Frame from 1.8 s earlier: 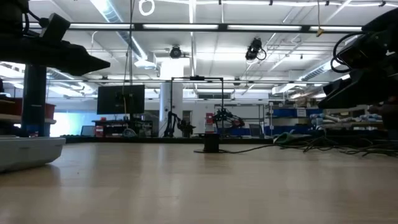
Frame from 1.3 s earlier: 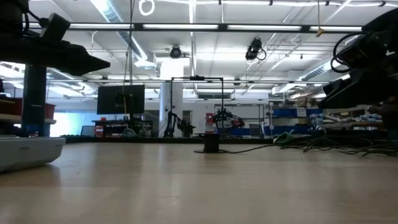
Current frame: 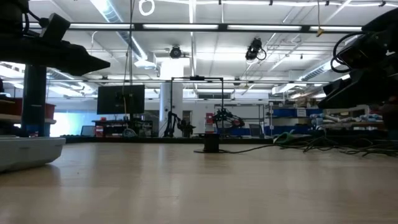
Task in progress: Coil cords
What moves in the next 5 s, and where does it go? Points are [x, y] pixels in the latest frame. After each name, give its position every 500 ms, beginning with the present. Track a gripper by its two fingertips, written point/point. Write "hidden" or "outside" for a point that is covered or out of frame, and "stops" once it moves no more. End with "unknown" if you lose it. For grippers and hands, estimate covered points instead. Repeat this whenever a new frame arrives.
robot's right gripper: [326, 105]/[319, 107] [326, 105]/[319, 107] [326, 105]/[319, 107] [326, 105]/[319, 107] [326, 105]/[319, 107] [326, 105]/[319, 107] [326, 105]/[319, 107] [320, 91]/[315, 98] [294, 52]/[293, 56] [254, 71]/[255, 72] [235, 124]/[240, 131]

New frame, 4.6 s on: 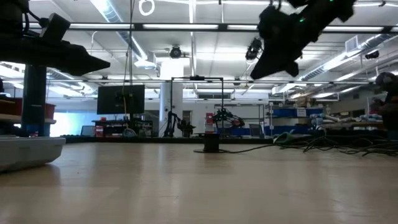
black cord spool: [211, 143] [211, 143] [212, 143] [209, 117] [206, 101] [205, 97] [204, 94] [203, 93] [202, 93] [202, 85] [202, 72]
robot's left gripper: [101, 62]/[111, 65] [101, 62]/[111, 65] [101, 62]/[111, 65] [101, 62]/[111, 65] [101, 62]/[111, 65] [101, 62]/[111, 64] [103, 69]/[111, 50] [103, 69]/[111, 50] [109, 62]/[112, 39] [123, 55]/[126, 36] [163, 72]/[164, 52]
robot's right gripper: [250, 80]/[251, 82] [225, 127]/[232, 136] [216, 134]/[220, 140] [211, 102]/[211, 103] [209, 89]/[209, 89] [208, 82]/[208, 82] [208, 79]/[208, 79] [207, 80]/[207, 81] [207, 80]/[207, 81] [202, 75]/[203, 75] [207, 47]/[207, 47]

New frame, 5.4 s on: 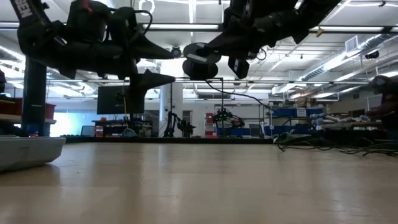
black cord spool: [201, 61] [202, 63] [201, 65] [201, 65] [197, 75] [156, 82] [154, 69] [153, 59] [154, 57] [155, 63] [167, 83]
robot's left gripper: [176, 79]/[175, 57] [189, 87]/[190, 69] [193, 77]/[193, 76] [193, 76]/[193, 76] [186, 87]/[186, 87] [147, 91]/[147, 91] [142, 79]/[142, 79] [146, 70]/[146, 70] [148, 66]/[148, 66] [147, 72]/[147, 72] [155, 97]/[155, 97]
robot's right gripper: [206, 51]/[206, 51] [206, 51]/[206, 51] [206, 53]/[206, 54] [206, 50]/[206, 57] [229, 49]/[230, 61] [277, 55]/[278, 60] [226, 90]/[229, 92] [206, 103]/[209, 103] [212, 113]/[214, 112] [214, 108]/[214, 108] [200, 66]/[200, 66]

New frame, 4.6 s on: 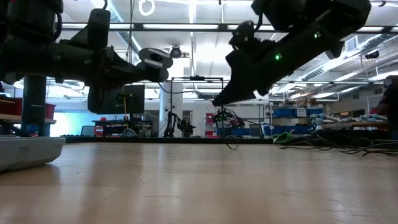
black cord spool: [155, 65] [170, 88] [188, 78] [201, 62] [195, 60] [178, 69] [165, 76] [166, 76] [167, 74] [169, 71] [173, 73]
robot's left gripper: [147, 75]/[147, 75] [160, 96]/[160, 96] [176, 92]/[176, 92] [195, 66]/[195, 66] [195, 62]/[195, 62] [161, 80]/[161, 80] [156, 85]/[156, 85] [156, 85]/[156, 85] [158, 80]/[158, 80] [160, 80]/[160, 80] [160, 83]/[160, 83]
robot's right gripper: [214, 101]/[214, 101] [198, 64]/[198, 64] [190, 46]/[190, 46] [200, 64]/[200, 64] [221, 92]/[222, 94] [248, 122]/[251, 124] [218, 110]/[222, 111] [201, 126]/[205, 126] [224, 139]/[224, 139] [230, 97]/[230, 97] [219, 45]/[219, 45]

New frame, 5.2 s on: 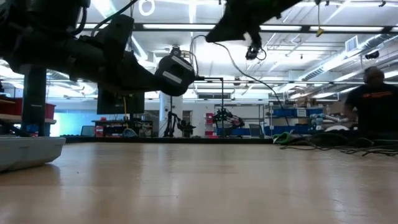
black cord spool: [175, 75] [177, 82] [180, 80] [180, 66] [172, 63] [177, 74] [174, 86] [173, 86] [173, 85] [173, 84] [172, 80]
black cord: [310, 139] [306, 139] [304, 140] [305, 143] [305, 144] [305, 142] [304, 141] [306, 140] [306, 138] [302, 138] [298, 141]
robot's left gripper: [164, 86]/[164, 86] [169, 95]/[169, 95] [172, 85]/[172, 85] [174, 74]/[174, 74] [163, 72]/[163, 72] [167, 88]/[167, 88] [164, 95]/[164, 95] [163, 94]/[163, 94] [162, 93]/[162, 93] stops
robot's right gripper: [205, 41]/[205, 41] [173, 35]/[173, 35] [180, 69]/[180, 69] [204, 101]/[204, 101] [242, 102]/[242, 102] [199, 67]/[199, 67] [204, 68]/[204, 68] [234, 69]/[234, 69] [241, 43]/[241, 43] [180, 36]/[180, 36] [165, 60]/[165, 60]

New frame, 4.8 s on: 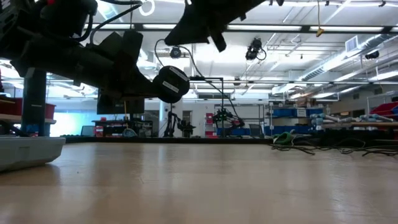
black cord spool: [171, 84] [173, 73] [175, 84] [177, 81] [179, 78] [179, 75] [170, 72] [161, 68] [162, 68] [162, 67] [171, 62]
robot's left gripper: [161, 93]/[161, 93] [164, 84]/[164, 84] [164, 93]/[164, 93] [165, 99]/[165, 99] [173, 93]/[173, 93] [174, 87]/[174, 87] [157, 81]/[157, 81] [157, 82]/[157, 82] [158, 81]/[158, 81] [160, 80]/[160, 80] [168, 76]/[168, 76]
robot's right gripper: [167, 43]/[167, 43] [172, 102]/[172, 102] [210, 88]/[210, 88] [181, 56]/[181, 56] [170, 62]/[171, 62] [177, 77]/[178, 78] [247, 121]/[249, 120] [210, 102]/[210, 103] [194, 103]/[196, 103] [195, 109]/[197, 109] [188, 100]/[191, 100]

